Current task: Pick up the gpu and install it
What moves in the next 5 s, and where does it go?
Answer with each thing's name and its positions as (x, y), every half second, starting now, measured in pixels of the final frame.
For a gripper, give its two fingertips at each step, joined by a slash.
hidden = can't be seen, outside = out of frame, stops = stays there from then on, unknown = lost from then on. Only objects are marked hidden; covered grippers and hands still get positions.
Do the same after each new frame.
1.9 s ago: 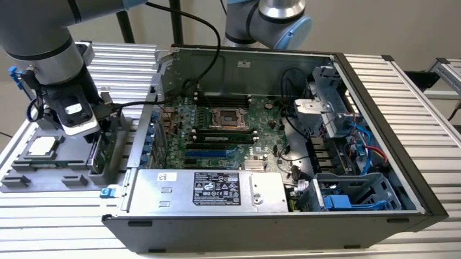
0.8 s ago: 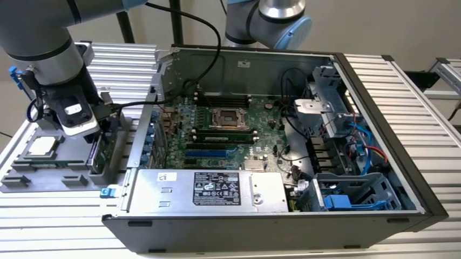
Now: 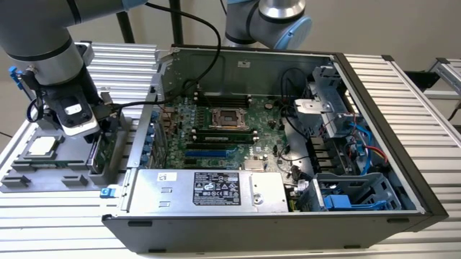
gripper: (123, 137)/(79, 137) (103, 141)/(103, 141) (103, 141)/(103, 141) (103, 141)/(103, 141) (103, 141)/(103, 141) (103, 141)/(103, 141) (103, 141)/(103, 141) (103, 140)/(103, 140) stops

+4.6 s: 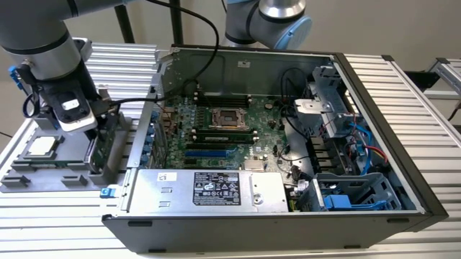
green graphics card: (103, 136) (102, 135) (102, 134) (101, 132) (100, 131) (100, 131) (99, 130) (99, 129) (98, 128) stops
gripper: (102, 138)/(102, 138) (101, 137)/(101, 137) (101, 136)/(101, 136) (100, 135)/(100, 135) (100, 134)/(100, 134) (99, 133)/(99, 133) (99, 133)/(99, 133) (99, 132)/(99, 132) (98, 131)/(98, 131) stops

